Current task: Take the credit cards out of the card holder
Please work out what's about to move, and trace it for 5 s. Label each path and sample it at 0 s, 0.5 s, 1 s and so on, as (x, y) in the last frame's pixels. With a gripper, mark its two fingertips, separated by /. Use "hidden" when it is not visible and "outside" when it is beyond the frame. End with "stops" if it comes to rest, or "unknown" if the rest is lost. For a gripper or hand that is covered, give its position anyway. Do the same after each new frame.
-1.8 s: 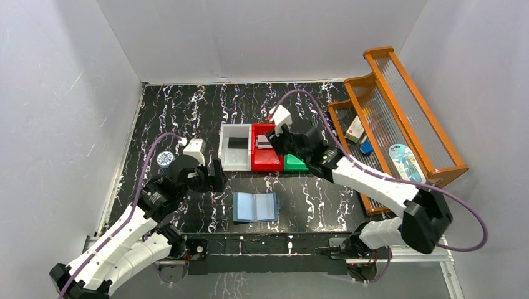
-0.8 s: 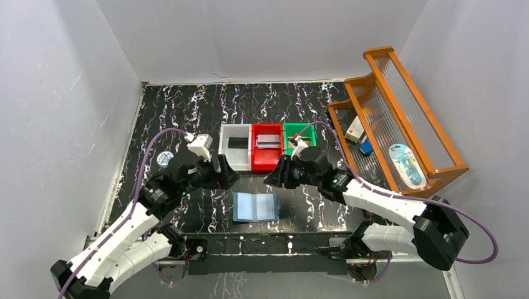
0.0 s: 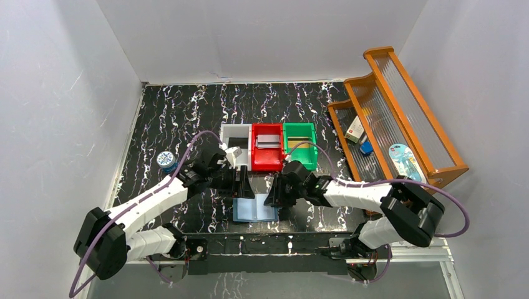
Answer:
grey card with black stripe: hidden hidden (261, 207) (258, 207) (255, 206) (255, 206) (253, 206) (252, 206) stops
robot's left gripper: (240, 195)/(254, 196) (239, 207)/(246, 207) (238, 213)/(243, 212) (237, 209)/(241, 209) (233, 205)/(236, 204) (215, 198)/(222, 196) (212, 195)/(222, 191) (224, 192)/(233, 190) (242, 200)/(251, 198) (241, 211)/(249, 209) (243, 209)/(244, 209)
robot's right gripper: (265, 203)/(271, 204) (265, 205)/(271, 206) (256, 203)/(261, 205) (248, 201)/(253, 203) (238, 200)/(243, 202) (230, 200)/(237, 202) (221, 200)/(230, 201) (244, 194)/(253, 194) (253, 203)/(263, 204) (251, 205)/(258, 207) (252, 205)/(257, 207)

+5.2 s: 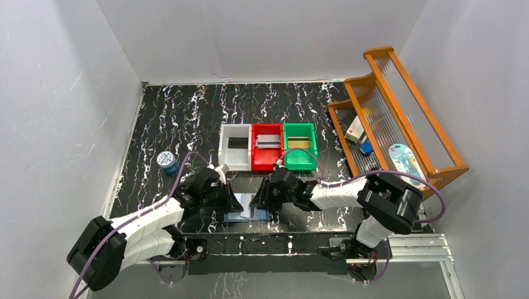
grey card with black stripe: (247, 206) (246, 206) (244, 205) (243, 205) (240, 203) (237, 199) (236, 196) (237, 192) (242, 188) (249, 189) (255, 191)
robot's left gripper: (242, 208)/(242, 208) (240, 208)/(244, 207) (243, 211)/(246, 210) (243, 210)/(244, 209) (237, 205)/(238, 205) (236, 206)/(237, 206) (235, 200)/(236, 200) (235, 196)/(235, 196) (241, 194)/(242, 194) (250, 196)/(251, 196) (252, 196)/(253, 197)
robot's right gripper: (251, 205)/(258, 207) (251, 205)/(258, 207) (252, 206)/(256, 207) (252, 206)/(256, 207) (253, 203)/(261, 204) (244, 203)/(252, 203) (248, 202)/(258, 203) (254, 198)/(266, 199) (255, 191)/(265, 191) (260, 190)/(264, 190) (258, 193)/(258, 193)

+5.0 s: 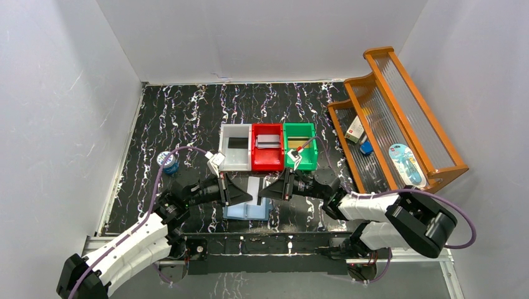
grey card with black stripe: (255, 191) (256, 190) (262, 179) (274, 158) (274, 140) (264, 141) hidden hidden hidden hidden (266, 141)
robot's left gripper: (252, 196)/(252, 197) (251, 196)/(252, 197) (227, 188)/(245, 189) (202, 176)/(226, 176) (198, 173)/(223, 172) (198, 176)/(223, 175) stops
robot's right gripper: (258, 192)/(259, 192) (258, 193)/(258, 193) (265, 181)/(265, 181) (278, 161)/(278, 161) (276, 142)/(276, 142) (269, 138)/(269, 138) (271, 134)/(271, 134) (269, 136)/(269, 136) (270, 138)/(270, 138) (269, 144)/(271, 137) (261, 138)/(273, 129)

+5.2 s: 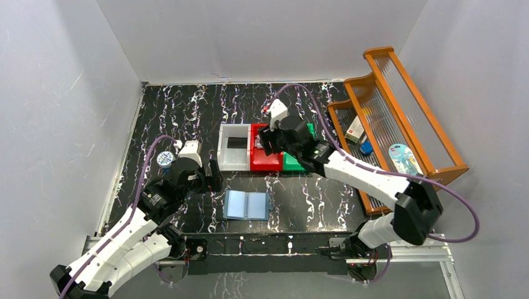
robot's left gripper: (197, 177)/(222, 177) (201, 181)/(226, 181) (208, 186)/(232, 187) (205, 186)/(229, 187) (213, 201)/(231, 196) (225, 209)/(229, 207) (229, 210)/(232, 209) (230, 209)/(232, 208) (226, 206)/(237, 204) (224, 201)/(237, 198) (223, 198)/(236, 194)
robot's right gripper: (260, 141)/(273, 133) (259, 185)/(271, 185) (248, 201)/(262, 200) (248, 203)/(266, 203) (250, 205)/(264, 204) (250, 203)/(260, 204) (246, 205)/(246, 205) (251, 205)/(255, 206) (256, 206)/(256, 206) stops

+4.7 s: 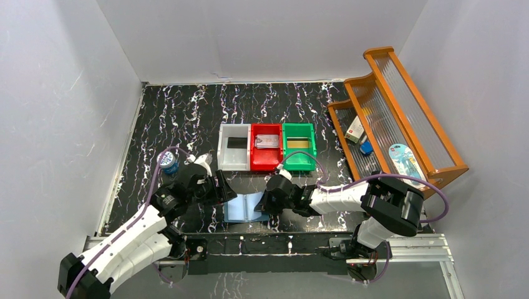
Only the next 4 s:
robot's left gripper: (223, 198)/(236, 195) (226, 211)/(239, 208) (229, 211)/(241, 207) (229, 210)/(242, 206) (215, 197)/(231, 192) (201, 189)/(224, 180) (195, 186)/(218, 178) (181, 177)/(207, 167) (167, 156)/(196, 147)
robot's right gripper: (256, 209)/(256, 209) (255, 209)/(256, 209) (253, 209)/(253, 210) (252, 208)/(254, 209) (260, 194)/(268, 196) (244, 205)/(253, 205) (254, 201)/(265, 200) (266, 160)/(288, 157) (306, 118)/(333, 119)

